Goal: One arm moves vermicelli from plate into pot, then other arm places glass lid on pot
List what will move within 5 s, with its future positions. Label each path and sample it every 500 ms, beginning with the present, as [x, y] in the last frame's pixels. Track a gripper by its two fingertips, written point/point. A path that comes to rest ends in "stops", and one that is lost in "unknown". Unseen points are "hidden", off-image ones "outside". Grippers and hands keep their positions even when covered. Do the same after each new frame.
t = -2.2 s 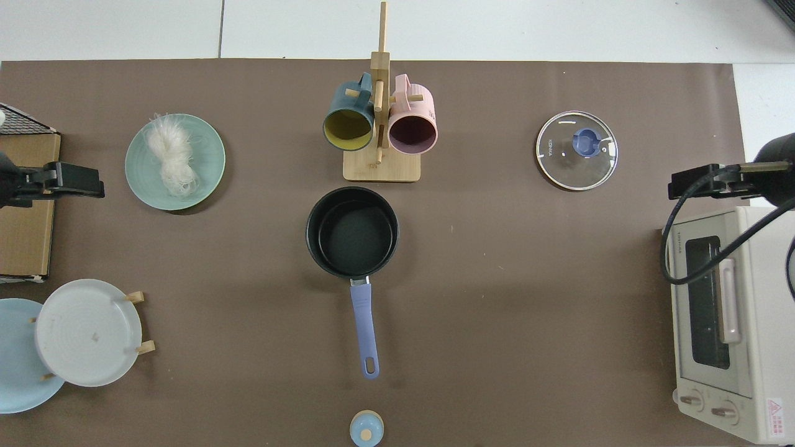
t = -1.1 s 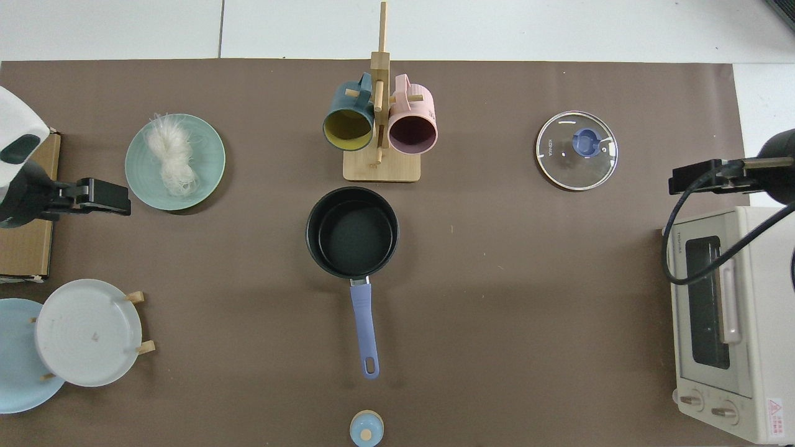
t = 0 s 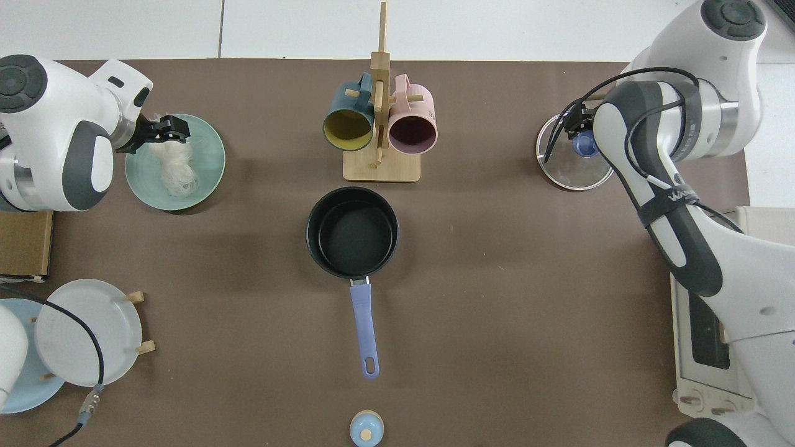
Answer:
white vermicelli bundle: [173, 155] [173, 155] [176, 160] [191, 158] [322, 220] [348, 242] [360, 245] [358, 235] [358, 232] [358, 232] hidden
glass lid with blue knob: [576, 150] [576, 150] [576, 150] [576, 150] [576, 149] [585, 143] [614, 155] [608, 184] [533, 210] [404, 238] hidden
robot's left gripper: [182, 131]/[136, 142] [187, 139]/[144, 151] [190, 154]/[168, 160] [208, 150]/[185, 156] [335, 204]/[313, 211] [361, 228]/[342, 235] [369, 228]/[350, 235] [341, 193]/[294, 211] [183, 200]/[116, 210] [99, 214]/[30, 216] [117, 208]/[51, 213]
robot's right gripper: [614, 137]/[569, 139] [615, 137]/[571, 139] [611, 144]/[568, 145] [606, 146]/[568, 148] [600, 147]/[572, 148] [610, 138]/[580, 138] [647, 155]/[610, 156] [670, 184]/[628, 186] [566, 212]/[523, 214] [424, 263]/[386, 261] [389, 238]/[356, 236]

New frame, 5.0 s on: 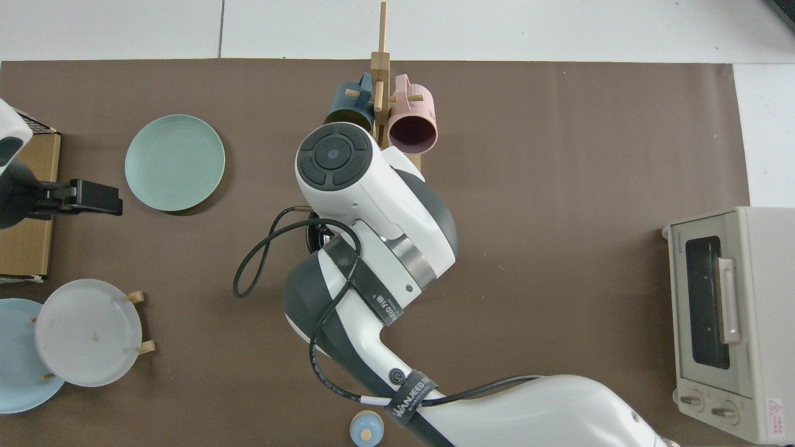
robot's right gripper: [389, 238]/[356, 235] [375, 233]/[343, 230] [368, 237]/[336, 235] [365, 239]/[332, 237] [364, 236]/[332, 234] [366, 235]/[334, 233] [374, 233]/[324, 229] [384, 230]/[331, 226] [485, 206]/[416, 198] [632, 191]/[555, 186] [706, 189]/[634, 182]

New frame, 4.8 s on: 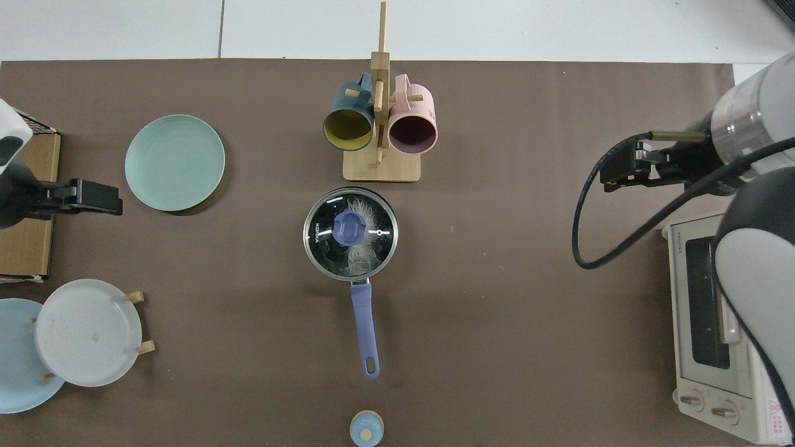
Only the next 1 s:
robot's right gripper: [687, 191]/[611, 185] [694, 194]/[627, 187] [676, 210]/[615, 205]

